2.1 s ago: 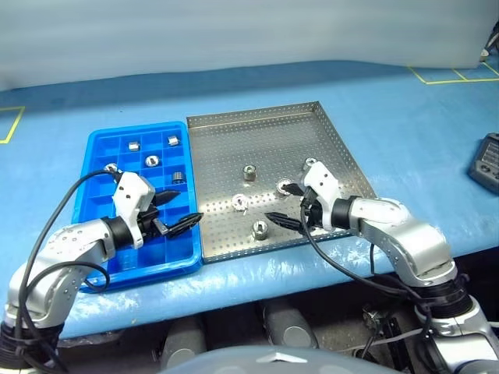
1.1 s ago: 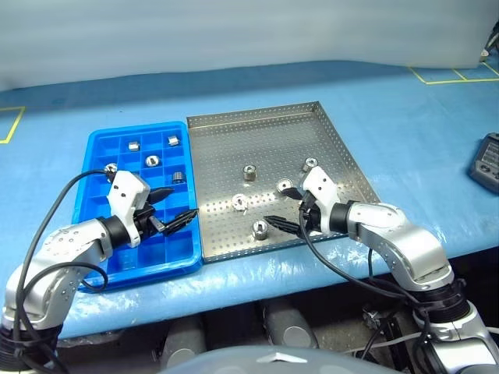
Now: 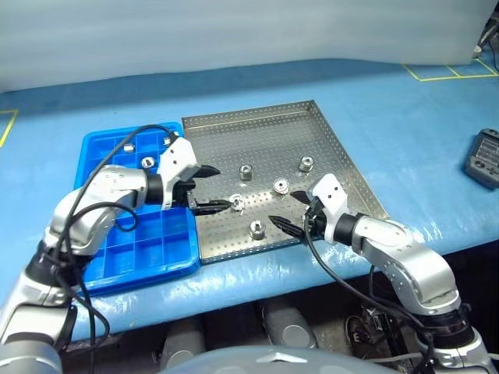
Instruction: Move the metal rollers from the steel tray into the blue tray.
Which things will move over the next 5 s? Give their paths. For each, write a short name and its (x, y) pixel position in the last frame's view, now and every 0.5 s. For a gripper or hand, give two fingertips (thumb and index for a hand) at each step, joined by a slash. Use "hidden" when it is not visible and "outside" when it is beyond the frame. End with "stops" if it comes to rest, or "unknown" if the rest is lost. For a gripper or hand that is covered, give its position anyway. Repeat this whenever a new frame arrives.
silver metal roller: (236, 203) (227, 204) (220, 199) (182, 186) (115, 180) (109, 192) hidden (76, 228) (64, 238) (69, 233) hidden
silver metal roller: (246, 172) (235, 173) (229, 173) (237, 173) (255, 173) (260, 173) (250, 173) (229, 173) (215, 175) (189, 153) (151, 171)
silver metal roller: (257, 230) (248, 229) (244, 229) (250, 229) (262, 229) hidden (261, 229) (244, 229) (236, 228) (240, 229) hidden
silver metal roller: (281, 186) (270, 185) (264, 184) (264, 184) hidden (296, 190) hidden (264, 184) (254, 182) (259, 183) (278, 186)
silver metal roller: (306, 164) (293, 161) (287, 160) (296, 162) (315, 167) (321, 169) (310, 165) (286, 160) (276, 158) (281, 159) (302, 164)
silver metal roller: (310, 218) (301, 215) (296, 213) (296, 213) hidden hidden hidden hidden (286, 210) hidden hidden
left gripper: (221, 172)/(233, 204) (229, 189)/(235, 216) (221, 190)/(226, 210) (180, 178)/(191, 190) (107, 177)/(127, 179) (105, 181)/(129, 182) (130, 156)/(168, 160) (205, 145)/(236, 153) (209, 167)/(228, 170) (180, 149)/(202, 152) (140, 168)/(165, 169)
right gripper: (268, 217)/(289, 194) (272, 214)/(296, 194) (270, 213)/(295, 194) (249, 217)/(272, 194) (217, 226)/(234, 195) (215, 226)/(232, 195) (228, 218)/(249, 191) (242, 213)/(266, 189) (244, 210)/(268, 187) (234, 211)/(258, 186) (212, 222)/(231, 191)

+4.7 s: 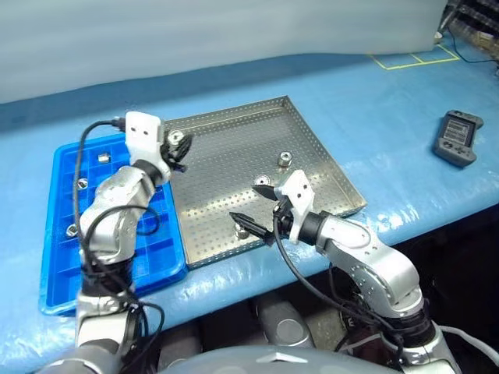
silver metal roller: (73, 231) hidden hidden hidden (74, 229) (73, 230) (73, 231) hidden (107, 208) (126, 196) hidden
silver metal roller: (175, 139) (135, 193) hidden hidden hidden hidden hidden hidden hidden (158, 210) (155, 213)
silver metal roller: (242, 229) hidden hidden hidden (250, 229) (242, 229) (232, 218) (206, 189) (168, 173) (135, 215) hidden
silver metal roller: (262, 183) (288, 188) hidden hidden (271, 185) (262, 184) (262, 184) hidden (290, 188) (306, 192) hidden
silver metal roller: (285, 160) (314, 167) (318, 168) (317, 167) (295, 162) (285, 160) (289, 161) (299, 163) (315, 167) (334, 174) (338, 175)
left gripper: (165, 135)/(191, 136) (123, 190)/(147, 190) (131, 181)/(166, 184) (159, 169)/(198, 179) (223, 179)/(241, 205) (237, 204)/(246, 235) (227, 204)/(233, 232) (198, 181)/(212, 200) (156, 171)/(178, 182) (123, 214)/(145, 218) (123, 202)/(155, 206)
right gripper: (229, 213)/(252, 187) (200, 228)/(217, 193) (211, 222)/(229, 190) (228, 219)/(248, 190) (254, 225)/(276, 200) (257, 225)/(282, 202) (249, 224)/(273, 200) (237, 224)/(258, 197) (219, 225)/(237, 194) (202, 237)/(214, 202) (218, 213)/(236, 185)

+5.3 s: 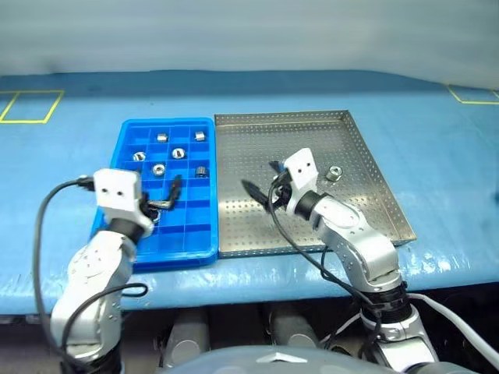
silver metal roller: hidden (107, 209) (103, 211) (103, 211) (104, 210) (107, 208) (115, 203) (119, 201) (134, 194) (142, 190) (147, 187)
silver metal roller: (152, 216) (133, 225) (131, 226) (131, 227) (132, 226) (135, 225) (141, 221) (141, 221) hidden hidden (170, 207)
silver metal roller: hidden (102, 257) (99, 259) (99, 259) (100, 258) (103, 256) (110, 250) (113, 248) (125, 239) hidden hidden
silver metal roller: hidden (291, 186) (286, 186) (263, 187) (250, 190) (254, 191) (260, 192) (249, 180) (201, 150) (194, 168) (193, 185)
silver metal roller: (334, 174) hidden hidden hidden hidden (316, 167) (323, 170) (327, 171) (343, 178) (351, 181) (356, 183)
silver metal roller: hidden (317, 223) hidden hidden hidden hidden (326, 224) (329, 226) (340, 234) (347, 238) (351, 240)
left gripper: (138, 171)/(179, 176) (207, 184)/(239, 205) (222, 200)/(250, 224) (223, 202)/(252, 227) (224, 203)/(253, 228) (223, 203)/(252, 228) (220, 205)/(249, 228) (210, 203)/(241, 224) (175, 200)/(212, 213) stops
right gripper: (242, 181)/(270, 163) (275, 175)/(298, 168) (273, 187)/(296, 178) (271, 190)/(294, 180) (261, 180)/(283, 170) (247, 173)/(269, 164) (243, 189)/(262, 179) (240, 185)/(254, 174) (192, 157)/(209, 145) (189, 164)/(206, 151) (189, 170)/(209, 156)
white-gloved human hand: outside outside (292, 187)/(274, 182) (272, 193)/(252, 185) (350, 258)/(332, 242) (452, 324)/(439, 301) outside outside outside outside outside

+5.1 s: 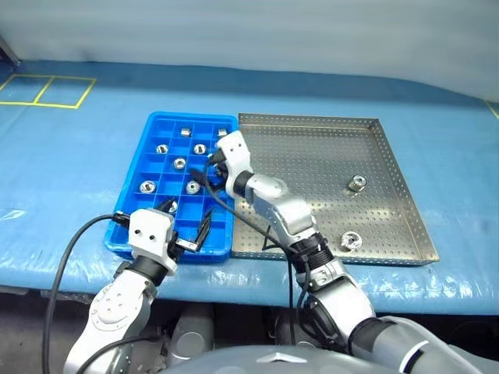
silver metal roller: (147, 187) (125, 198) (117, 203) (113, 205) (116, 203) (128, 196) (141, 190) (135, 193) (118, 203) (97, 215) (91, 220)
silver metal roller: (170, 207) (146, 218) (143, 220) (140, 222) (140, 221) (157, 213) (164, 209) (159, 211) (144, 219) (126, 230) (121, 234)
silver metal roller: hidden (114, 247) (111, 249) (109, 252) (111, 250) hidden (134, 232) (127, 238) (112, 250) (95, 264) (90, 270)
silver metal roller: (193, 188) (173, 193) (165, 196) (162, 197) (164, 196) (174, 193) (186, 189) (181, 190) (168, 194) (152, 201) (147, 203)
silver metal roller: (357, 183) (335, 172) (325, 169) (320, 168) (304, 157) (237, 145) (207, 188) (201, 206) (200, 212) hidden hidden
silver metal roller: (352, 241) hidden hidden hidden hidden hidden (349, 238) (343, 235) (328, 228) (311, 219) (293, 202)
left gripper: (173, 199)/(211, 210) (195, 189)/(231, 206) (202, 188)/(236, 206) (203, 188)/(236, 206) (191, 187)/(225, 201) (158, 193)/(196, 202) (150, 219)/(189, 228) (170, 214)/(206, 228) (192, 205)/(225, 224) (204, 204)/(235, 224) (205, 206)/(235, 227)
right gripper: (189, 171)/(210, 157) (268, 146)/(291, 139) (295, 156)/(317, 149) (306, 167)/(325, 158) (294, 158)/(310, 149) (229, 153)/(246, 140) (201, 198)/(216, 182) (233, 182)/(253, 166) (273, 176)/(296, 160) (293, 206)/(315, 187) (293, 221)/(314, 201)

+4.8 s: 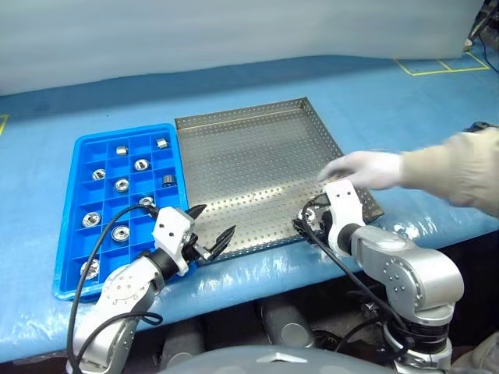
silver metal roller: (91, 220) (91, 220) (91, 220) (98, 215) (113, 205) (118, 203) (127, 198) (146, 188) (154, 184) (148, 186) (144, 188)
silver metal roller: (121, 234) (121, 234) (121, 234) (126, 230) (140, 223) (144, 219) (152, 215) (168, 207) (175, 204) (170, 206) (167, 207)
silver metal roller: (90, 270) (90, 270) (90, 270) (95, 263) (108, 252) (112, 249) (119, 244) (136, 232) (143, 227) (138, 230) (135, 231)
silver metal roller: (147, 203) (147, 203) (147, 203) (152, 200) (166, 194) (170, 192) (179, 190) hidden (203, 182) (199, 184) (196, 185)
silver metal roller: hidden hidden hidden hidden (186, 217) (190, 215) (197, 213) hidden hidden (214, 209) (211, 209)
silver metal roller: (307, 216) (273, 182) (260, 189) (266, 191) (277, 192) (275, 192) (225, 160) (190, 200) (196, 227) (187, 234) (187, 238)
left gripper: (206, 206)/(235, 226) (204, 207)/(234, 228) (203, 209)/(232, 229) (200, 210)/(230, 230) (196, 213)/(228, 231) (193, 212)/(224, 231) (168, 210)/(203, 225) (157, 240)/(196, 252) (157, 244)/(196, 256) (164, 231)/(203, 245) (167, 229)/(205, 245)
right gripper: (294, 221)/(315, 202) (292, 221)/(313, 201) (287, 215)/(308, 196) (264, 183)/(286, 168) (251, 190)/(271, 176) (265, 195)/(276, 182) (212, 165)/(229, 153) (176, 207)/(195, 192) (175, 231)/(193, 211) (185, 213)/(206, 187) (186, 217)/(206, 191)
white-gloved human hand: (333, 185)/(318, 179) (273, 192)/(263, 178) (349, 165)/(345, 162) outside outside outside outside outside outside outside (376, 112)/(368, 115)

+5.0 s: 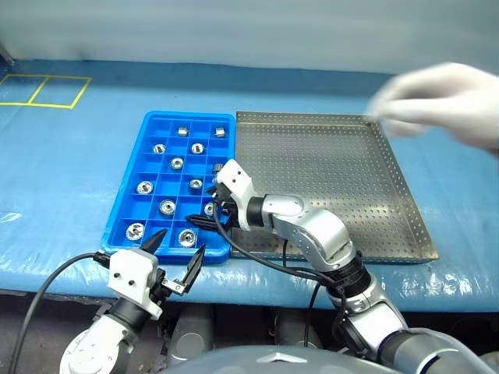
silver metal roller: (144, 188) (144, 188) (144, 188) (144, 188) (143, 188) (143, 188) (137, 191) (124, 199) (114, 205) (119, 203) (127, 198)
silver metal roller: (167, 207) (164, 207) (161, 206) (237, 201) (314, 196) (314, 202) (306, 204) (297, 201) (291, 197) (264, 177) (225, 151)
silver metal roller: (135, 231) (135, 231) (135, 231) (134, 231) (134, 231) (133, 232) (129, 235) (117, 244) (109, 251) (108, 252) hidden
silver metal roller: (196, 185) hidden hidden hidden (194, 185) (193, 185) (189, 186) (177, 190) (167, 194) (171, 192) (179, 190)
silver metal roller: (211, 209) (211, 209) (211, 209) (210, 209) (210, 209) (209, 209) (205, 210) (194, 213) (187, 215) (190, 215) (196, 213)
silver metal roller: (187, 238) (185, 238) (185, 238) (185, 238) (185, 238) (185, 238) (181, 240) (176, 242) hidden hidden (173, 245)
left gripper: (167, 229)/(205, 245) (168, 229)/(206, 245) (169, 230)/(207, 245) (170, 229)/(208, 245) (172, 228)/(209, 245) (173, 228)/(210, 245) (182, 221)/(217, 239) (193, 214)/(226, 236) (200, 213)/(231, 236) (186, 213)/(219, 233) (165, 211)/(201, 227)
right gripper: (186, 217)/(206, 191) (186, 219)/(207, 193) (187, 221)/(207, 196) (187, 221)/(207, 196) (187, 221)/(207, 196) (187, 217)/(207, 192) (229, 180)/(252, 164) (265, 177)/(288, 167) (276, 194)/(296, 182) (253, 181)/(271, 169) (217, 158)/(235, 146)
white-gloved human hand: (376, 112)/(368, 115) (229, 159)/(225, 151) (169, 210)/(157, 203) (241, 208)/(229, 198) (313, 206)/(302, 193) (425, 256)/(422, 248) outside outside outside outside outside

